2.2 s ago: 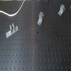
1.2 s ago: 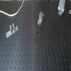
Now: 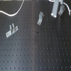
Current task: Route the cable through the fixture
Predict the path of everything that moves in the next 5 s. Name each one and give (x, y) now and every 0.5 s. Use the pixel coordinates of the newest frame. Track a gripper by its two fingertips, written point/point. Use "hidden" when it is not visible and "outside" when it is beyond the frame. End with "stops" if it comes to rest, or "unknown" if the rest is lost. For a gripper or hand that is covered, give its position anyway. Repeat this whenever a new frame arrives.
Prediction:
robot gripper: (61, 4)/(62, 4) (58, 5)/(59, 5) (58, 4)/(60, 5) (58, 4)/(59, 5) (58, 4)/(59, 4) outside outside (58, 1)/(59, 1) (58, 2)/(60, 3) (59, 5)/(61, 6) (59, 8)/(61, 9)

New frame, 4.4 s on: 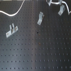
robot gripper: (59, 4)/(61, 5) (59, 7)/(61, 8) (59, 9)/(60, 9) (59, 7)/(60, 8) (58, 8)/(60, 9) (58, 9)/(59, 10) (56, 10)/(57, 11) (56, 11)/(57, 12) (57, 10)/(58, 11) (57, 8)/(58, 9) (58, 7)/(59, 8)

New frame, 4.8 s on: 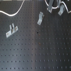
white cable: (35, 8) (35, 8) (35, 8) (35, 8) (35, 8) (35, 8) (35, 8) (35, 9) (35, 9) (35, 10) (35, 11)
robot gripper: (58, 7)/(59, 8) outside outside outside outside outside outside outside outside (66, 5)/(68, 5) (63, 4)/(64, 4)

